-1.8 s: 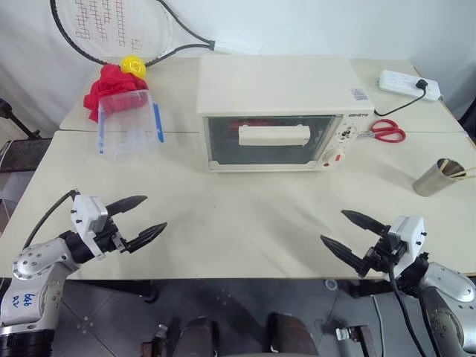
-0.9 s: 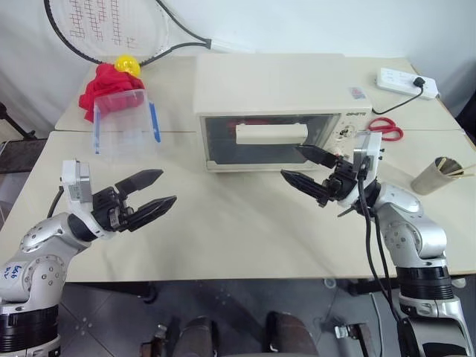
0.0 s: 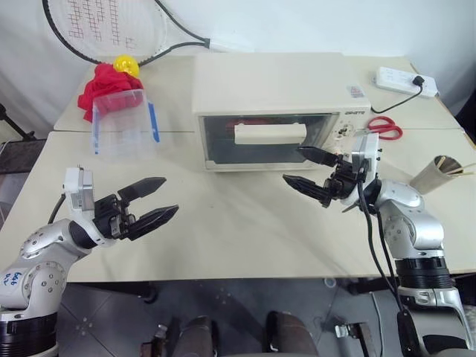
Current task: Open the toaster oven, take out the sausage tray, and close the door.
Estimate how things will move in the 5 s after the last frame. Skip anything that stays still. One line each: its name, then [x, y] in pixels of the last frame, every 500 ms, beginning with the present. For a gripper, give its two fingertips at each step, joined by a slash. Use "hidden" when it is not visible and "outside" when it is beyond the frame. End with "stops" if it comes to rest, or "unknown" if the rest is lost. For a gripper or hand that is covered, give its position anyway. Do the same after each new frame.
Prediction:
glass toaster oven door with white handle: [266, 140] [266, 140] [264, 155] [266, 162] [264, 178] [262, 195] stops
metal tray with sausages: [257, 119] [257, 119] [257, 119] [257, 119] [257, 119] [257, 119] [257, 119] [257, 119] [257, 119] [248, 127] [239, 135]
left gripper: [167, 178]/[179, 206] [167, 180]/[178, 207] [167, 181]/[177, 208] [183, 132]/[187, 139] [206, 160]/[208, 165] [229, 188]/[229, 190] [222, 192]/[226, 202] [173, 185]/[193, 213] [182, 176]/[202, 206] [187, 154]/[206, 182] [192, 132]/[211, 157]
right gripper: [297, 149]/[283, 176] [300, 142]/[283, 169] [300, 161]/[284, 197] [300, 172]/[286, 211] [339, 181]/[318, 215] [377, 189]/[349, 219] [289, 143]/[266, 178] [266, 121]/[255, 134] [257, 121]/[255, 126] [252, 134]/[252, 139] [248, 147]/[248, 151]

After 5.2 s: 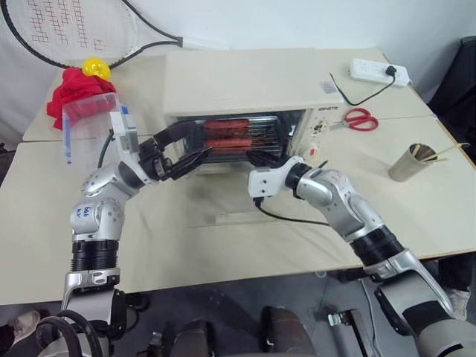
glass toaster oven door with white handle: [261, 198] [261, 198] [261, 198] [261, 198] [261, 198] [261, 198] [261, 198] [261, 198] [266, 164] [269, 139] [269, 139]
metal tray with sausages: [236, 138] [256, 165] [268, 176] [254, 176] [245, 181] [229, 190] [166, 208] [115, 204] [119, 190] [141, 203] [216, 215]
left gripper: [194, 123]/[213, 147] [200, 140]/[211, 168] [193, 162]/[199, 189] [211, 165]/[210, 170] [215, 180]/[213, 184] [204, 191]/[202, 196] [147, 221]/[145, 225] [105, 224]/[105, 229] [108, 211]/[108, 216] [123, 219]/[122, 224] [185, 215]/[183, 219]
right gripper: [246, 152]/[247, 155] [265, 180]/[267, 185] [278, 192]/[281, 198] [268, 192]/[271, 198] [268, 191]/[269, 201] [277, 190]/[273, 209] [321, 188]/[315, 207] [321, 222]/[321, 225] [321, 177]/[321, 180] [332, 161]/[325, 176] [368, 198]/[350, 232]

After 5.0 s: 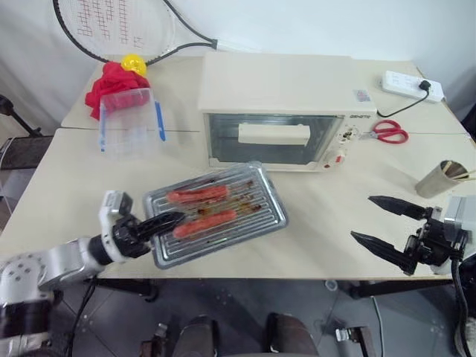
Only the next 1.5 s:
metal tray with sausages: [216, 215] [272, 224] [269, 223] [266, 222]
left gripper: [185, 215]/[183, 219] [246, 215]/[244, 219] [236, 217]/[234, 221] [205, 214]/[215, 228]
right gripper: [368, 198]/[350, 232] [392, 221]/[368, 257] [382, 225]/[360, 261] [373, 225]/[353, 263]

